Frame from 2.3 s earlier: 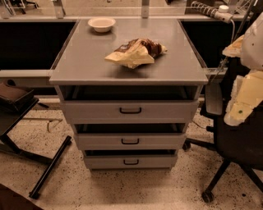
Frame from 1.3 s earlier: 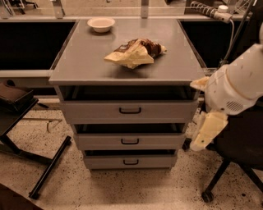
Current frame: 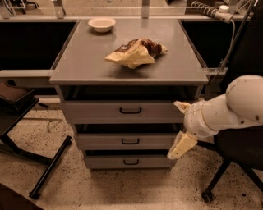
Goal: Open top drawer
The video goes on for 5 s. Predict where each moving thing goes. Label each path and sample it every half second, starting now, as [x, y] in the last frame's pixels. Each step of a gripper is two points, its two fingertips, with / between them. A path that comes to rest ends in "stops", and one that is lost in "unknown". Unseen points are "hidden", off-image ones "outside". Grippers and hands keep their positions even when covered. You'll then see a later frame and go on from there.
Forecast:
white gripper with yellow fingers: [174, 103]/[170, 157] [171, 102]/[162, 152] [166, 99]/[158, 146] [159, 97]/[152, 143] [152, 94]/[146, 139] [145, 91]/[142, 135] [142, 94]/[142, 137] [141, 96]/[141, 141] [141, 97]/[141, 142] [146, 101]/[148, 148] [148, 103]/[150, 148]

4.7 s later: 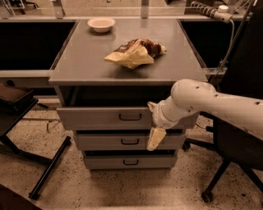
gray drawer with black handle: [129, 82] [129, 81] [129, 80] [129, 82] [129, 85] [130, 90] [130, 94] [130, 96] [129, 98] [130, 107] [130, 110]
white gripper with yellow fingers: [148, 103]/[150, 149] [147, 102]/[149, 147] [142, 100]/[143, 141] [141, 103]/[144, 146] [141, 108]/[145, 152] [142, 114]/[147, 159] [142, 120]/[148, 165] [142, 122]/[149, 170] [144, 126]/[151, 176] [150, 137]/[156, 189] [151, 141]/[159, 194]

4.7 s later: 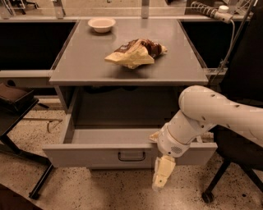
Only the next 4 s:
gray drawer with black handle: [130, 107] [130, 111] [130, 116] [130, 119] [130, 122] [130, 123] [130, 129] [131, 136] [131, 143]
white gripper with yellow fingers: [150, 137]/[156, 189] [152, 143]/[161, 196] [162, 149]/[172, 208] [169, 155]/[181, 208] [171, 158]/[184, 208] [170, 160]/[185, 208] [175, 169]/[192, 208] [183, 180]/[201, 208] [191, 189]/[210, 208]

